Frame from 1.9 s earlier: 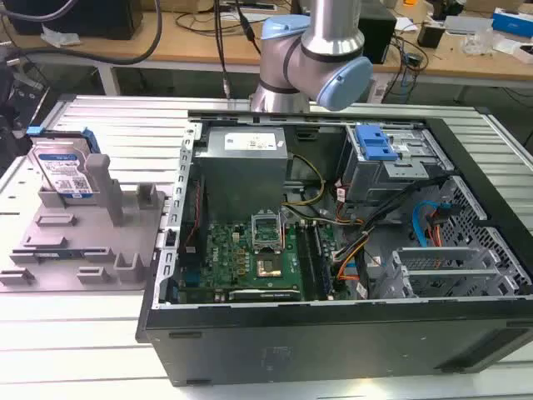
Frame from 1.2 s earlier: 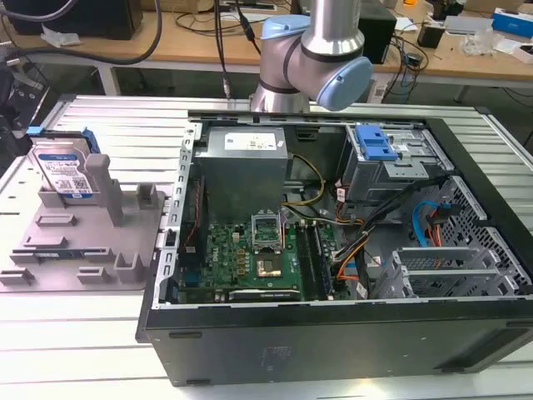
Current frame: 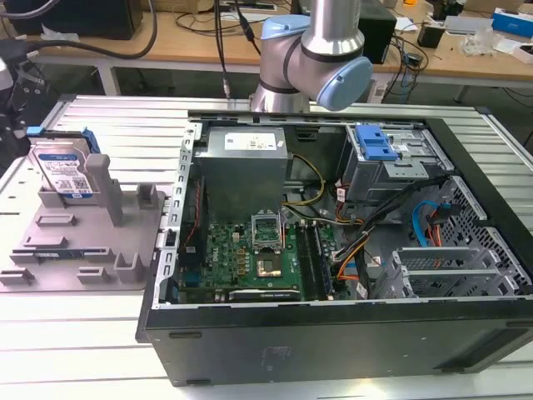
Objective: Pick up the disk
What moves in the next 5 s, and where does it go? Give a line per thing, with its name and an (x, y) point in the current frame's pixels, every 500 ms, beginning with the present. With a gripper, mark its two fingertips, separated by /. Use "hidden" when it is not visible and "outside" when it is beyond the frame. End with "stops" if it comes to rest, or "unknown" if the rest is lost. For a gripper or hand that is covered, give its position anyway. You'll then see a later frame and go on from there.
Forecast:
gripper: (23, 154)/(0, 147) (23, 155)/(0, 148) (22, 156)/(0, 150) (23, 156)/(0, 152) (31, 152)/(0, 156) (38, 148)/(0, 161) (38, 148)/(0, 165) (35, 149)/(1, 170) (33, 148)/(3, 173) (32, 148)/(7, 173) (31, 148)/(12, 173)

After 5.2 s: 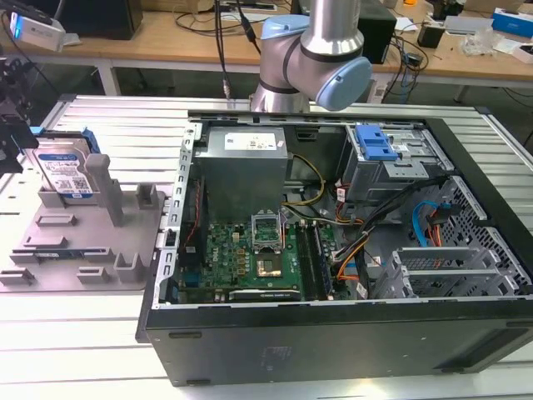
gripper: (31, 148)/(14, 173) (31, 148)/(14, 173) (32, 147)/(15, 171) (33, 145)/(16, 168) (35, 142)/(17, 166) (37, 138)/(20, 161) (42, 128)/(26, 149) (47, 118)/(32, 138) (46, 112)/(31, 130) (38, 112)/(22, 129) (36, 114)/(20, 132)

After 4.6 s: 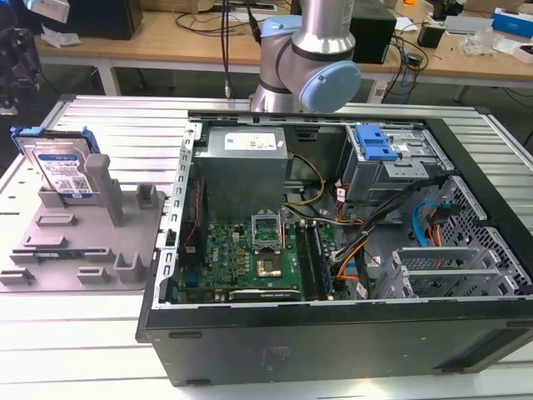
gripper: (36, 112)/(20, 129) (36, 115)/(20, 133) (35, 119)/(20, 137) (35, 122)/(20, 140) (36, 125)/(21, 143) (38, 127)/(24, 146) (41, 129)/(27, 148) (43, 131)/(30, 150) (45, 133)/(31, 152) stops

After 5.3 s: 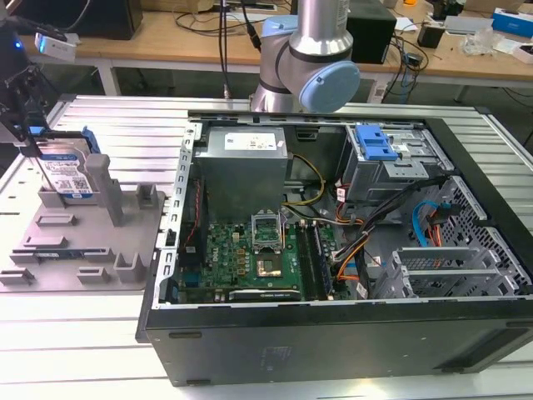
hard disk in blue caddy: (62, 167) (62, 167) (62, 167) (62, 167) (62, 166) (62, 166) (62, 165) (61, 163) (60, 162) (59, 161) (55, 152)
gripper: (47, 138)/(34, 157) (48, 139)/(35, 157) (48, 141)/(37, 158) (44, 146)/(39, 157) (44, 147)/(39, 157) (44, 147)/(40, 157) (43, 145)/(39, 156) (42, 144)/(37, 155) (41, 143)/(36, 155) (39, 142)/(34, 154) (34, 131)/(29, 143)

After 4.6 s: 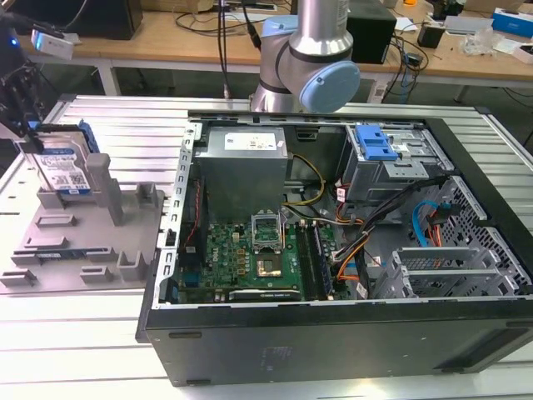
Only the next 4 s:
hard disk in blue caddy: (59, 161) (54, 150) (49, 139) (44, 128) (39, 116) (32, 100) (26, 85) (19, 69) (12, 53)
gripper: (39, 142)/(34, 153) (33, 129)/(27, 140) (26, 115)/(20, 127) (19, 102)/(13, 114) (14, 88)/(7, 100) (10, 70)/(5, 81) (7, 52)/(4, 63) (3, 34)/(2, 44) (0, 16)/(0, 26)

